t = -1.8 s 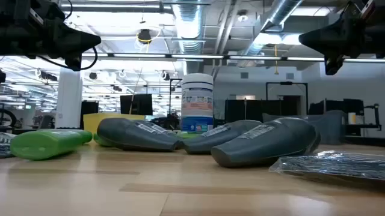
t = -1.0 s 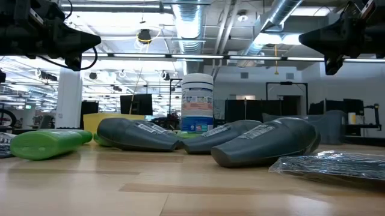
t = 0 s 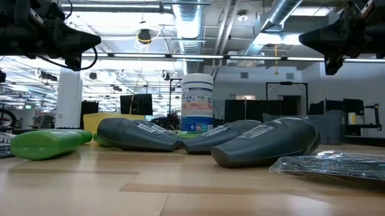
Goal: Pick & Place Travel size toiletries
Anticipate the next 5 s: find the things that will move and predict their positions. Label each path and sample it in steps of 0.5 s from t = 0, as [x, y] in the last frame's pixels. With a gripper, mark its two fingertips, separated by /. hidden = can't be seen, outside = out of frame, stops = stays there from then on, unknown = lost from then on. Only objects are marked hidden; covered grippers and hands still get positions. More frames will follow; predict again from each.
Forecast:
gray toiletry bottle: [290, 139] [290, 139] [290, 139] [290, 139] [290, 139] [290, 139] [290, 139] [290, 139] [290, 138] [290, 138] [290, 99]
robot's left gripper: [100, 40]/[100, 40] [100, 39]/[100, 39] [98, 19]/[98, 19] [95, 9]/[95, 9] [95, 8]/[95, 8] [100, 17]/[98, 12] [104, 24]/[98, 13] stops
robot's right gripper: [299, 39]/[299, 40] [299, 37]/[299, 38] [299, 35]/[299, 35] [296, 30]/[296, 32] [280, 25]/[284, 36] [278, 73]/[274, 75] [302, 112]/[275, 107] [313, 133]/[281, 125] [327, 163]/[292, 152] [314, 152]/[292, 145] [288, 102]/[279, 100]

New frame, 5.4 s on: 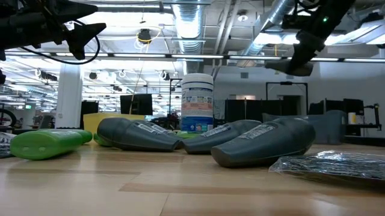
gray toiletry bottle: [291, 67] [302, 90] [297, 112] hidden hidden hidden hidden hidden hidden hidden hidden
gray toiletry bottle: [225, 137] [225, 137] [225, 137] [225, 137] [225, 137] [225, 137] [225, 137] [225, 137] [224, 136] [221, 130] [236, 73]
robot's right gripper: [288, 72]/[289, 70] [297, 95]/[303, 91] [294, 122]/[300, 117] [294, 133]/[299, 127] [277, 101]/[283, 96] [257, 64]/[256, 67] [233, 83]/[225, 85] [227, 128]/[216, 124] [231, 145]/[221, 138] [229, 132]/[221, 128] [239, 75]/[235, 74]

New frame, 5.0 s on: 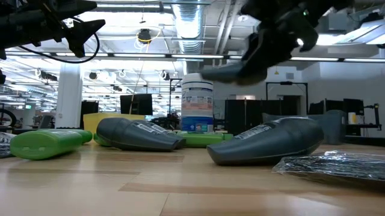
gray toiletry bottle: [236, 73] [279, 76] [304, 112] [300, 113] [297, 113] hidden hidden hidden hidden hidden [299, 127]
gray toiletry bottle: [269, 142] [269, 142] [269, 142] [269, 142] [269, 142] [269, 142] [269, 142] [269, 142] [269, 142] [270, 143] [261, 124]
robot's right gripper: [239, 75]/[235, 74] [278, 78]/[281, 75] [302, 112]/[308, 107] [293, 116]/[298, 112] [292, 117]/[298, 112] [290, 115]/[296, 110] [251, 56]/[251, 62] [254, 68]/[239, 76] [254, 118]/[228, 116] [255, 176]/[234, 161] [252, 164]/[236, 156]

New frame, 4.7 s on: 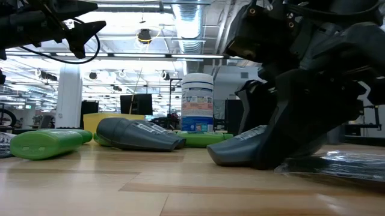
gray toiletry bottle: [271, 143] [254, 112] [269, 52] [290, 75] [312, 98] [325, 115] [324, 121] stops
robot's right gripper: [253, 170]/[236, 161] [237, 121]/[226, 118] [253, 59]/[252, 57] [297, 98]/[304, 95] [307, 113]/[318, 109] [310, 119]/[321, 114] [309, 121]/[323, 115] [253, 79]/[262, 79] [217, 54]/[223, 60] [149, 82]/[159, 83] [122, 108]/[136, 107]

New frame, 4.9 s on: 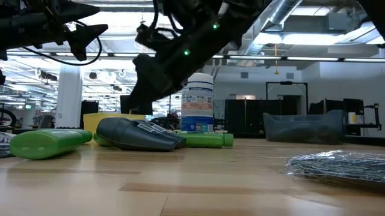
gray toiletry bottle: [153, 135] [157, 135] [160, 134] [163, 134] [163, 132] [157, 125] [177, 73] [241, 56] [292, 68] [305, 96] [310, 109]
robot's left gripper: [107, 26]/[100, 10] [105, 15]/outside outside [94, 5]/[92, 2] [102, 47]/[102, 47] [102, 49]/[102, 49] [102, 49]/[101, 49] [102, 47]/[102, 47] stops
robot's right gripper: [127, 105]/[140, 103] [126, 116]/[139, 115] [144, 140]/[155, 135] [148, 141]/[156, 138] [148, 141]/[156, 138] [142, 135]/[150, 132] [155, 78]/[161, 77] [239, 37]/[242, 36] [283, 78]/[290, 75] [298, 103]/[305, 97] [305, 121]/[310, 113]

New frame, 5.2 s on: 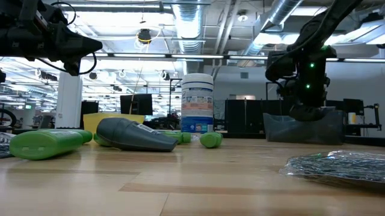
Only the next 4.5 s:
gray toiletry bottle: [311, 113] [307, 121] stops
gray toiletry bottle: [135, 135] [135, 135] [135, 135] [135, 135] [135, 134] [136, 134] [141, 128] [208, 55] [280, 85] [286, 106]
robot's right gripper: [306, 123]/[311, 114] [297, 117]/[305, 108] [228, 60]/[235, 66] [156, 70]/[165, 71] [114, 107]/[128, 105] [109, 142]/[124, 137] [115, 141]/[125, 136] [196, 61]/[200, 58] [268, 92]/[276, 88] [275, 113]/[282, 108]

